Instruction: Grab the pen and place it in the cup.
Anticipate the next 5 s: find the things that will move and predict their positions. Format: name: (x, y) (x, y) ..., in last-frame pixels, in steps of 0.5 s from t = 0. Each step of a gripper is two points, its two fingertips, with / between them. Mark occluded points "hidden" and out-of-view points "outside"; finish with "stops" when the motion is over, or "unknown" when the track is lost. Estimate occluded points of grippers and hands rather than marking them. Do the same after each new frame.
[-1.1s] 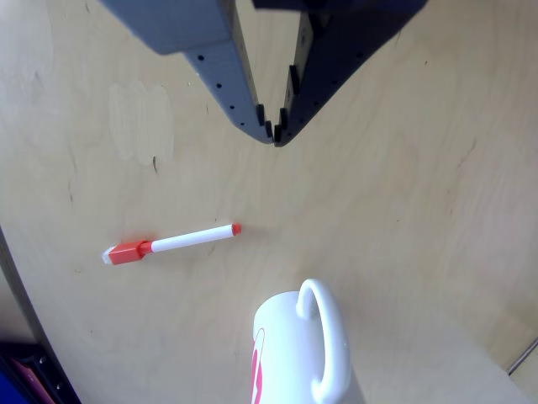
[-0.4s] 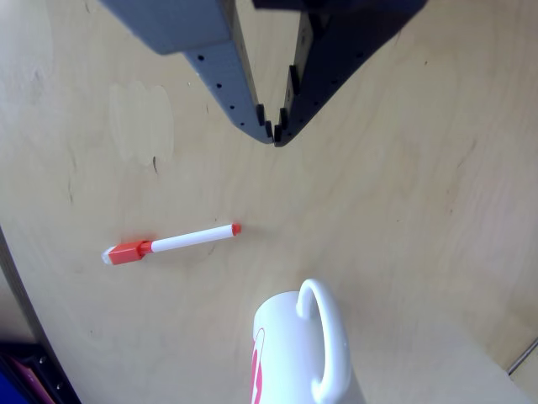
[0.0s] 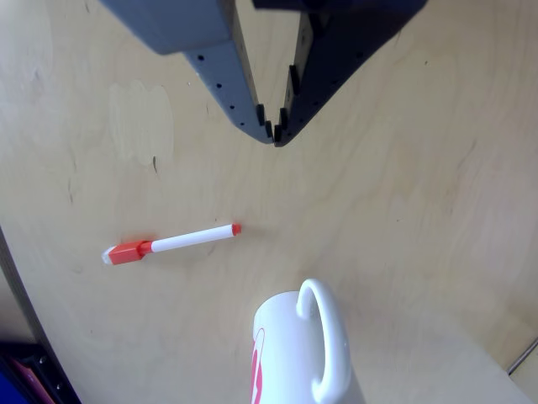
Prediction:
white marker pen with red cap: (171, 243) (162, 243) (208, 209) (214, 193) (221, 177) (229, 163) (242, 155) (255, 148) (256, 145) (251, 138) (266, 134)
black robot gripper: (272, 143)/(277, 146) (272, 143)/(277, 146) (250, 146)/(277, 146) (238, 147)/(277, 146) (225, 148)/(277, 146) (215, 149)/(277, 146) (214, 149)/(277, 146) (214, 149)/(277, 146) (214, 149)/(277, 146) (231, 148)/(277, 146) (256, 146)/(277, 146)

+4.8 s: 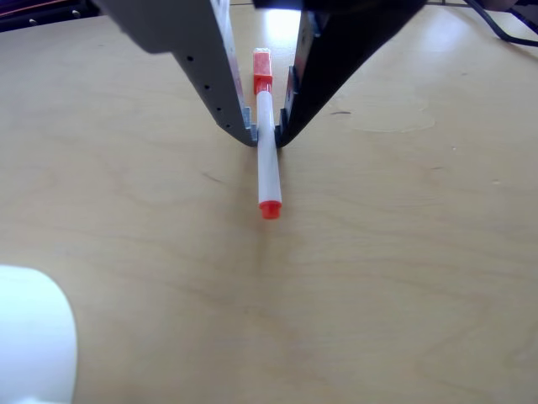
white marker pen with red cap: (266, 134) (266, 134) (266, 134) (266, 134) (266, 134) (266, 134) (266, 134) (266, 134) (254, 108) (246, 93) (246, 93)
black robot gripper: (256, 146)/(277, 146) (256, 146)/(277, 146) (256, 146)/(277, 146) (256, 146)/(277, 146) (256, 146)/(277, 146) (256, 146)/(277, 146) (256, 146)/(277, 146) (256, 146)/(277, 146) (240, 148)/(277, 146) (230, 149)/(277, 146) (230, 149)/(277, 146)

